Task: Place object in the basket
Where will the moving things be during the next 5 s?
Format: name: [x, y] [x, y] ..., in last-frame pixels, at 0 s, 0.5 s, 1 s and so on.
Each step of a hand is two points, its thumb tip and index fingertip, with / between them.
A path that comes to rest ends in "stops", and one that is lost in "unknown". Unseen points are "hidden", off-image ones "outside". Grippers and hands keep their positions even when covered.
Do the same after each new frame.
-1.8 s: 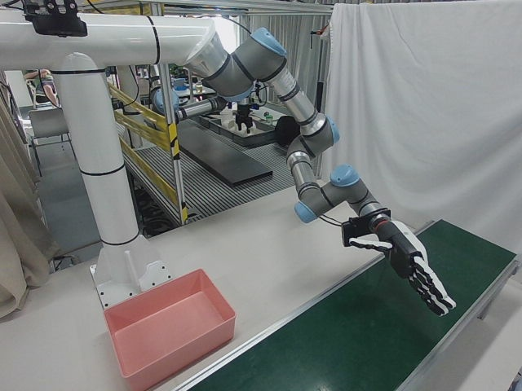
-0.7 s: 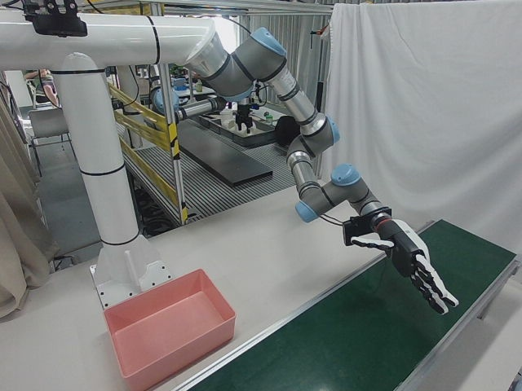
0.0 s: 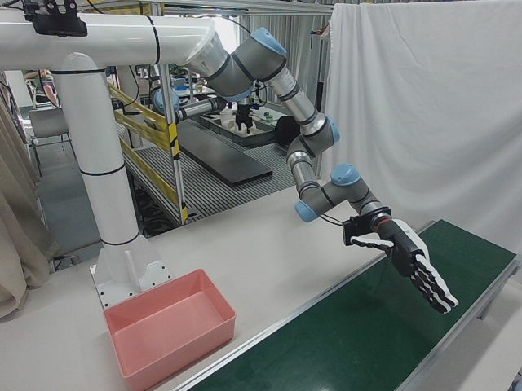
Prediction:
clear water bottle with red cap: hidden hidden hidden hidden hidden [217, 389] [236, 389] [255, 388] [272, 383] [286, 374] [301, 364]
five-fingered robot hand: [352, 239]/[457, 303] [352, 240]/[457, 303] [342, 247]/[446, 318] [330, 256]/[435, 331] [312, 267]/[421, 344] [295, 277]/[409, 357] [289, 281]/[400, 365] [282, 285]/[392, 373] [278, 290]/[387, 379] [276, 296]/[388, 384] [275, 302]/[389, 389]

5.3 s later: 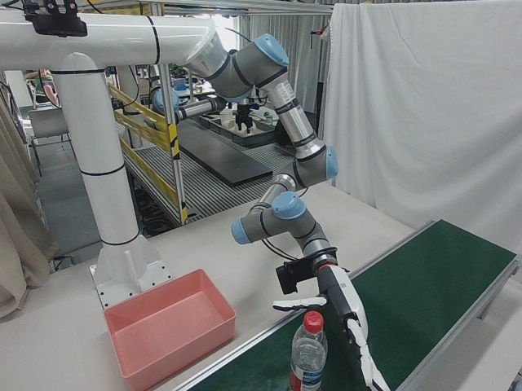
clear water bottle with red cap: [308, 359] [320, 348] [314, 334] [307, 320] [282, 307] [219, 296] [181, 278] [181, 257] [182, 247] [181, 265] [178, 297]
five-fingered robot hand: [274, 305]/[389, 389] [274, 315]/[382, 389] [274, 308]/[346, 362] [274, 300]/[311, 333] [257, 290]/[266, 310] [205, 274]/[202, 299] [171, 255]/[162, 281] [167, 231]/[162, 262] [162, 204]/[157, 258] [159, 195]/[153, 259] [159, 194]/[151, 263]

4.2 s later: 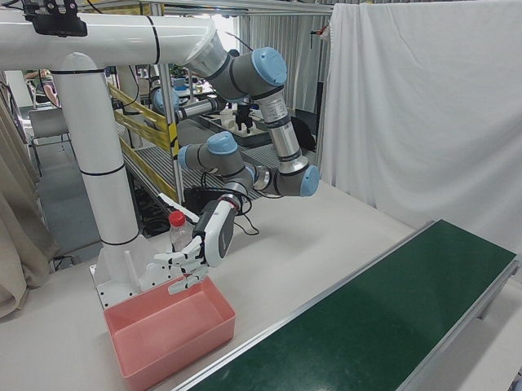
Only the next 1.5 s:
clear water bottle with red cap: [183, 244] [180, 275] [177, 307] [175, 328]
five-fingered robot hand: [160, 195]/[155, 257] [159, 195]/[153, 260] [159, 194]/[150, 263] [158, 193]/[148, 266]

